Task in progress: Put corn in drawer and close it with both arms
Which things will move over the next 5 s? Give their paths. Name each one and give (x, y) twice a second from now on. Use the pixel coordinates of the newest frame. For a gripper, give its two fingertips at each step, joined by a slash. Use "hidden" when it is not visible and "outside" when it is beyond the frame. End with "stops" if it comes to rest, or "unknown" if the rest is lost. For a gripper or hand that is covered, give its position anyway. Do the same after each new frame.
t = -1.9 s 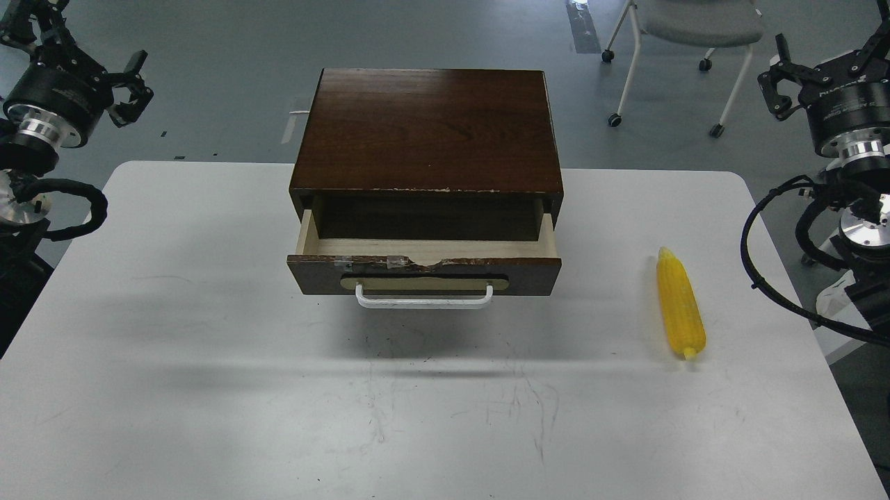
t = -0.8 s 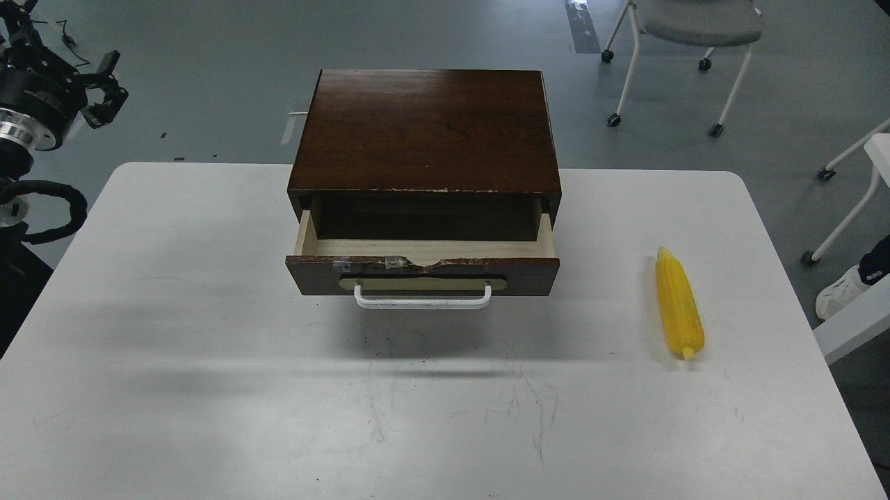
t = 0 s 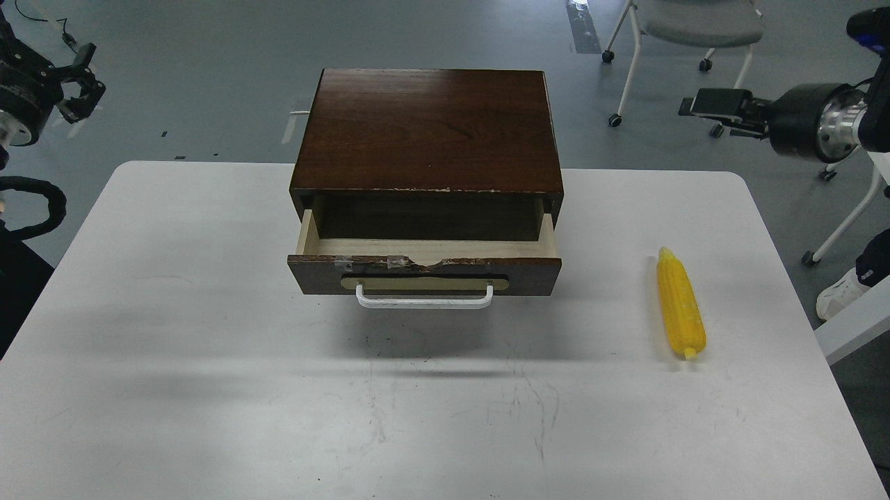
yellow corn cob: (680, 304) (680, 304) (682, 304) (676, 234) (613, 124) (490, 161) (449, 211) (442, 245) stops
robot's left gripper: outside/(67, 36) outside/(54, 39) outside/(54, 43) outside/(51, 41) outside/(49, 44) outside/(38, 47) outside/(30, 54) outside/(28, 51) outside/(24, 46) outside outside
robot's right gripper: (675, 138)/(724, 155) (653, 267)/(699, 270) (666, 297)/(695, 299) (671, 244)/(676, 244) (585, 95)/(588, 93) (476, 186)/(478, 183) (447, 250)/(451, 201) (443, 251)/(450, 193) (445, 47)/(501, 21) outside outside/(762, 10)

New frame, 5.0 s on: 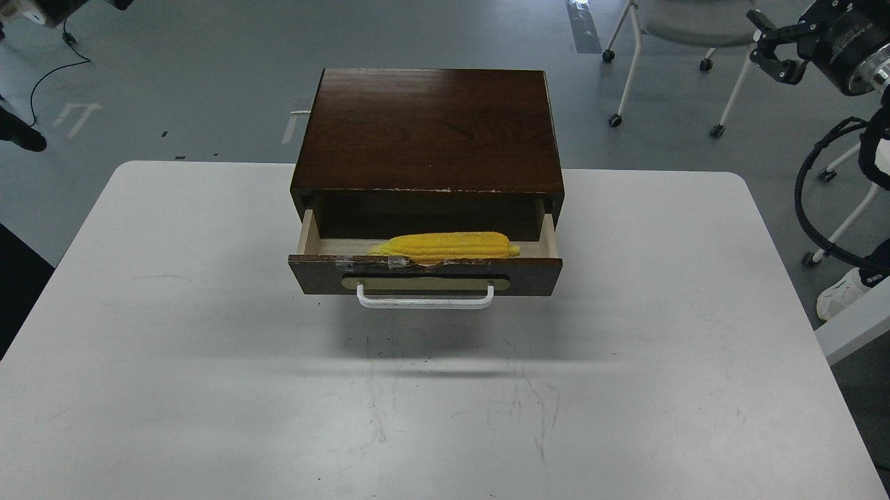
yellow corn cob: (446, 249) (446, 249) (446, 249) (446, 249) (446, 249) (445, 244) (443, 236) (441, 225) hidden hidden hidden
wooden drawer with white handle: (426, 253) (426, 253) (426, 253) (426, 253) (426, 253) (425, 249) (424, 243) (422, 229) (425, 210) stops
robot's left gripper: outside (442, 166)/(442, 166) (508, 354)/(508, 354) (455, 350)/(455, 350) (439, 329)/(439, 329) (429, 312)/(429, 312) (419, 294)/(419, 294) (401, 270)/(401, 270) (382, 257)/(382, 257) (383, 246)/(383, 246) (402, 251)/(402, 251)
robot's right gripper: outside/(759, 9) outside/(767, 29) (811, 45)/(740, 88) (794, 91)/(727, 128) (808, 97)/(740, 134) (809, 94)/(741, 132) (809, 92)/(742, 130) (806, 91)/(739, 130) (808, 84)/(740, 124) stops

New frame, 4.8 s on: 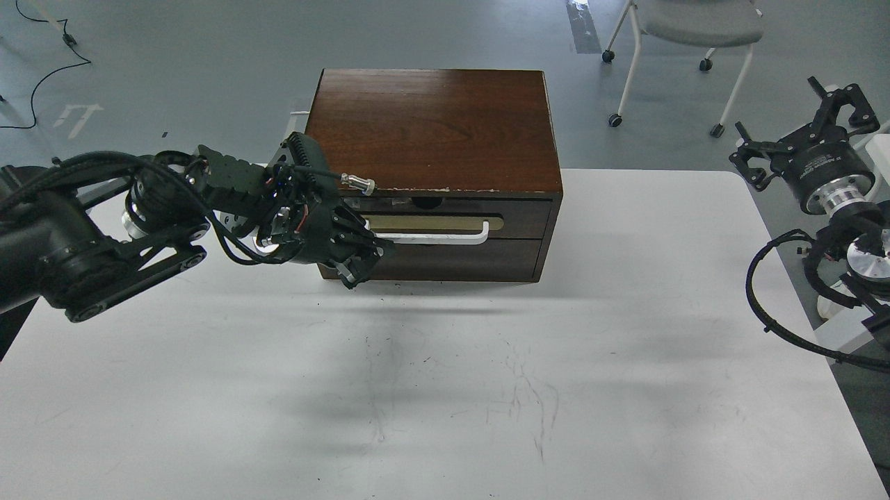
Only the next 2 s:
robot's left gripper: (385, 245)/(385, 245) (426, 251)/(426, 251) outside/(381, 6) outside (65, 22)/(129, 75)
robot's right gripper: (811, 83)/(743, 123) (810, 82)/(742, 123) (820, 61)/(748, 103) (809, 54)/(736, 94) (770, 96)/(701, 120)

